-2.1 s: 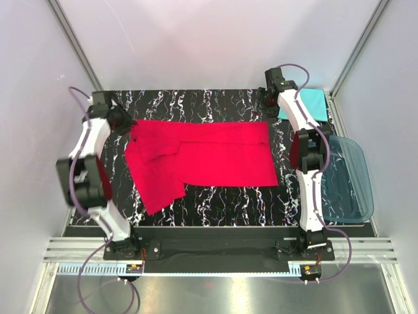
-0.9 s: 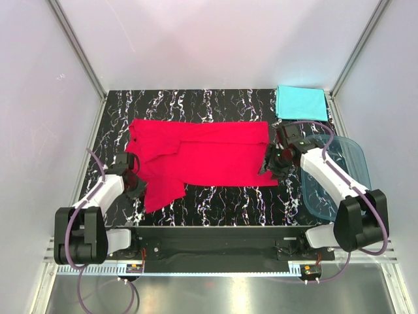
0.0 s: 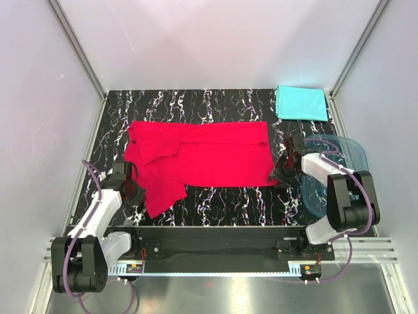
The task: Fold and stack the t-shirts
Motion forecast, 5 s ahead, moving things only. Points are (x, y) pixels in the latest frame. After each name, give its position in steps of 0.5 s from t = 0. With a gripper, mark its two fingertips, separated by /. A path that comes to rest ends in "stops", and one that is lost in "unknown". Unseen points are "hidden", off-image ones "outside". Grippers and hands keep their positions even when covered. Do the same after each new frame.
red t-shirt: (194, 160) (195, 157) (197, 153) (199, 147) (200, 144) stops
robot's left gripper: (143, 199)/(143, 199) (142, 195)/(142, 195) (143, 165)/(143, 165) (147, 137)/(147, 137) (150, 129)/(150, 129) (151, 126)/(151, 126) (149, 129)/(149, 129) (146, 130)/(146, 130) (146, 136)/(146, 136) (145, 134)/(147, 131) (176, 137)/(178, 136)
robot's right gripper: (269, 181)/(275, 186) (273, 184)/(273, 184) (271, 165)/(271, 165) (272, 157)/(272, 157) (270, 156)/(270, 156) (270, 153)/(270, 153) (269, 152)/(269, 152) (269, 151)/(269, 151) (268, 149)/(270, 150) (269, 143)/(276, 147) (268, 147)/(268, 147)

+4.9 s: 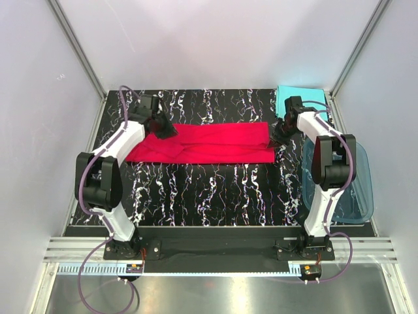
red t-shirt: (200, 143) (200, 143) (200, 143) (200, 143) (200, 143) (200, 143) (200, 143) (200, 143) (200, 151) stops
robot's left gripper: (174, 134)/(176, 133) (177, 142)/(179, 141) (180, 145)/(182, 144) (190, 149)/(192, 148) (190, 152)/(192, 152) (185, 148)/(186, 148) (186, 150)/(187, 150) (185, 147)/(185, 147) (173, 144)/(178, 143) (138, 159)/(143, 154) (136, 158)/(138, 155)
robot's right gripper: (268, 147)/(268, 147) (266, 149)/(266, 149) (266, 142)/(266, 142) (260, 150)/(260, 150) (258, 146)/(258, 146) (261, 148)/(262, 149) (261, 158)/(262, 159) (262, 162)/(263, 163) (254, 179)/(262, 182) (248, 152)/(263, 155) (240, 160)/(247, 161)

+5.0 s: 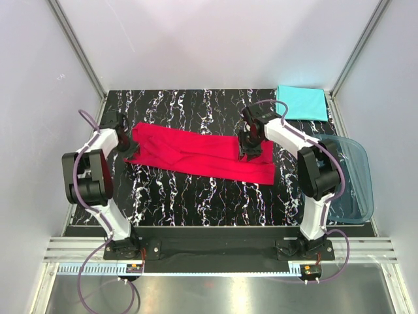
red t-shirt: (199, 154) (199, 152) (194, 155) (193, 155) (197, 155) (210, 159) stops
robot's left gripper: (135, 158)/(138, 155) (136, 146)/(138, 144) (128, 117)/(136, 114) (165, 125)/(174, 122) (172, 134)/(180, 131) (199, 127)/(207, 126) (176, 128)/(183, 127) (180, 211)/(187, 207) (187, 211)/(194, 207) (187, 216)/(193, 213) (188, 219)/(195, 215)
robot's right gripper: (240, 160)/(247, 160) (236, 178)/(242, 178) (206, 155)/(218, 154) (223, 158)/(238, 156) (236, 173)/(249, 172) (224, 201)/(238, 203) (225, 197)/(234, 197) (209, 216)/(215, 216) (208, 218)/(214, 218) (215, 219)/(215, 219) (216, 220)/(221, 220)

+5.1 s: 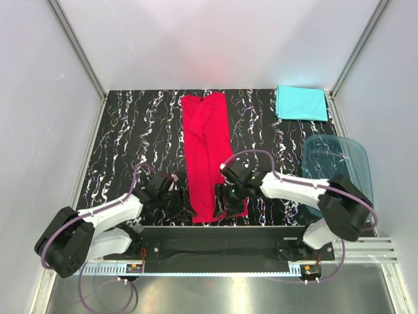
red t-shirt: (211, 159) (211, 159) (211, 159) (211, 160) (210, 156) (209, 145) (209, 139) stops
robot's left gripper: (189, 219)/(196, 215) (193, 219)/(198, 216) (195, 219)/(197, 218) (195, 219)/(196, 219) (190, 223)/(190, 223) (190, 162)/(190, 162) (189, 146)/(189, 146) (188, 145)/(188, 145) (188, 142)/(188, 142) (176, 132)/(181, 130) (202, 156)/(204, 155)
robot's right gripper: (215, 217)/(225, 217) (243, 209)/(256, 211) (244, 209)/(254, 211) (241, 211)/(245, 212) (244, 216)/(244, 216) (234, 160)/(234, 160) (231, 141)/(231, 141) (229, 139)/(229, 139) (230, 137)/(230, 137) (234, 135)/(242, 138) (221, 148)/(225, 150)

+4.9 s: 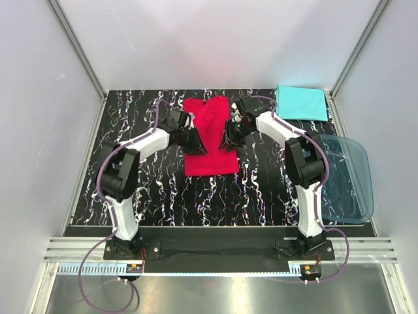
red t-shirt: (209, 137) (209, 138) (207, 148) (200, 157) (200, 158) (200, 158) (200, 158) (200, 160) (203, 172) (207, 182) (207, 166)
robot's left gripper: (204, 153)/(206, 152) (197, 166)/(198, 166) (192, 179)/(193, 178) (179, 187)/(188, 183) (175, 208)/(181, 203) (176, 206)/(182, 199) (175, 202)/(180, 195) (177, 199)/(177, 198) (178, 214)/(178, 214) (172, 217)/(172, 217) (182, 157)/(182, 157)
robot's right gripper: (221, 149)/(226, 151) (223, 164)/(224, 164) (234, 178)/(234, 179) (233, 186)/(246, 196) (226, 192)/(235, 198) (225, 192)/(232, 197) (226, 192)/(231, 197) (228, 195)/(228, 195) (231, 218)/(231, 218) (231, 223)/(231, 223) (227, 171)/(227, 171)

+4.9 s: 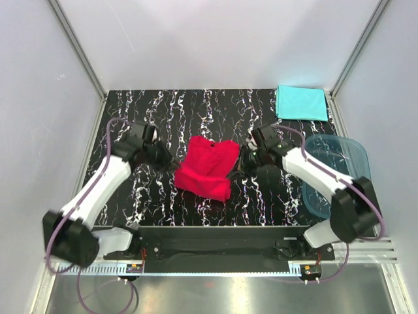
red t-shirt: (207, 168) (208, 154) (211, 151) stops
robot's left gripper: (180, 166)/(180, 166) (190, 130)/(190, 130) (201, 118)/(202, 117) (191, 109)/(198, 106) (195, 148)/(201, 146) (189, 160)/(195, 159) (205, 155)/(212, 155) (217, 163)/(225, 167) (223, 166)/(231, 172) (205, 178)/(217, 174) (213, 184)/(218, 170)
robot's right gripper: (228, 178)/(228, 178) (232, 151)/(232, 151) (237, 145)/(237, 145) (249, 134)/(256, 140) (237, 154)/(247, 162) (236, 144)/(245, 148) (239, 147)/(251, 152) (244, 153)/(255, 160) (254, 149)/(266, 156) (257, 164)/(269, 172) (258, 167)/(270, 174)

